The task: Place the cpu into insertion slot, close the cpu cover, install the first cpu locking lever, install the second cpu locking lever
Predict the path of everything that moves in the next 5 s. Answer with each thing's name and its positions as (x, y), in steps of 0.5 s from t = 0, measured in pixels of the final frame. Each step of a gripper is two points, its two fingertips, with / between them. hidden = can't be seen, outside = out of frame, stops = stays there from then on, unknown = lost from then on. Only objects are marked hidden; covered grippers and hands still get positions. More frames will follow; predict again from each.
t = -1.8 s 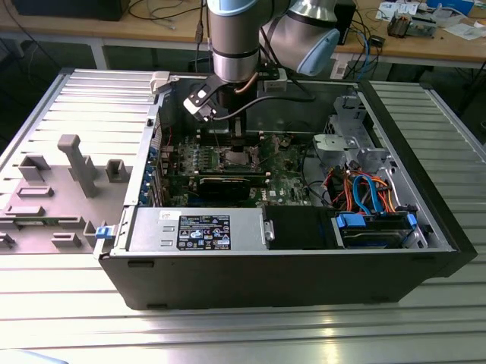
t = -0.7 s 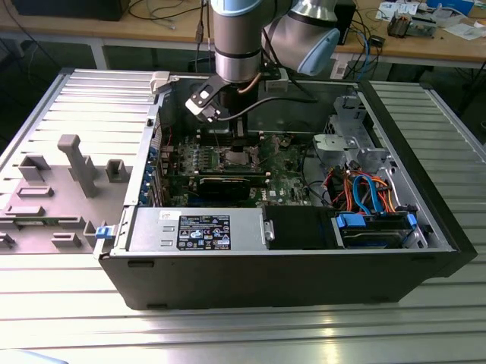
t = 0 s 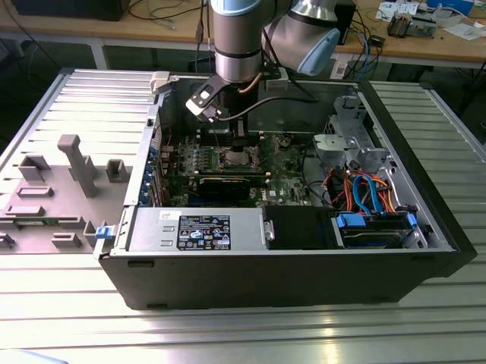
gripper: (237, 151)/(237, 151) (238, 146)/(238, 146) (238, 142)/(238, 142) (238, 142)/(238, 141) (241, 142)/(241, 142) (248, 142)/(248, 142) (248, 139)/(248, 139) (249, 137)/(249, 136) (258, 137)/(258, 137) (266, 138)/(266, 137) (271, 138)/(271, 138)

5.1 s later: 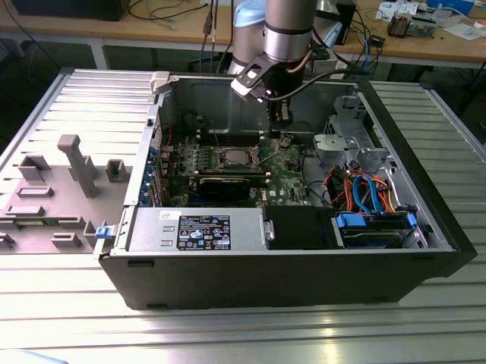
gripper: (272, 138)/(272, 138) (275, 138)/(275, 138) (280, 138)/(280, 138) (285, 138)/(284, 138) (286, 140)/(286, 140) (285, 142)/(285, 142) (283, 142)/(282, 142) (280, 142)/(280, 142) (280, 142)/(280, 142) (277, 142)/(277, 142) (274, 142)/(274, 142)

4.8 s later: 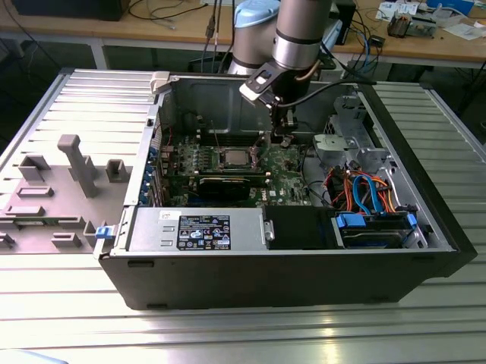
metal CPU socket cover: (261, 148) (260, 148) (259, 148) (258, 147) (257, 147) (257, 147) (256, 147) (255, 147) (249, 150) (237, 156) (237, 156)
gripper: (276, 142)/(276, 142) (273, 142)/(273, 142) (271, 142)/(271, 142) (268, 142)/(268, 142) (266, 142)/(266, 142) (265, 142)/(265, 142) (264, 142)/(264, 142) (263, 142)/(262, 142) (261, 142)/(261, 142) stops

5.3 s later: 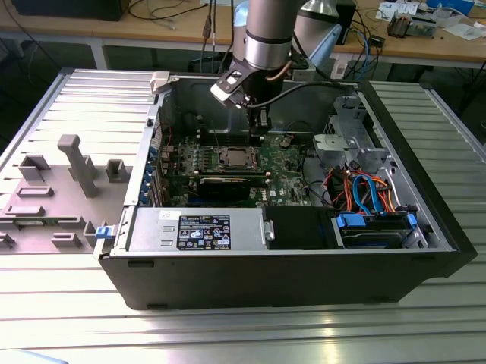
gripper: (254, 142)/(254, 142) (247, 144)/(247, 144) (241, 146)/(241, 146) (235, 148)/(235, 148) (232, 150)/(232, 150) (230, 150)/(230, 150) (226, 151)/(226, 151) stops

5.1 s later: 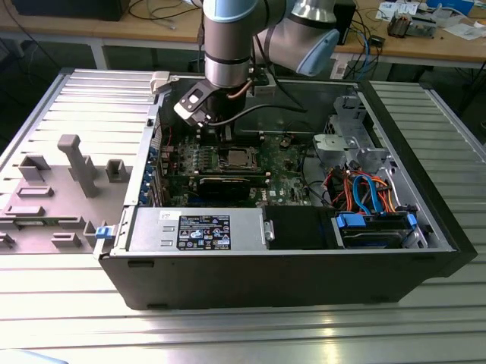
gripper: (223, 154)/(223, 154) (222, 156)/(222, 156) (222, 155)/(222, 155) (232, 154)/(232, 154) (232, 154)/(232, 154) (232, 154)/(232, 154) (232, 153)/(232, 153) (232, 147)/(232, 147) (233, 141)/(233, 141) (233, 136)/(233, 136) (233, 135)/(233, 135)

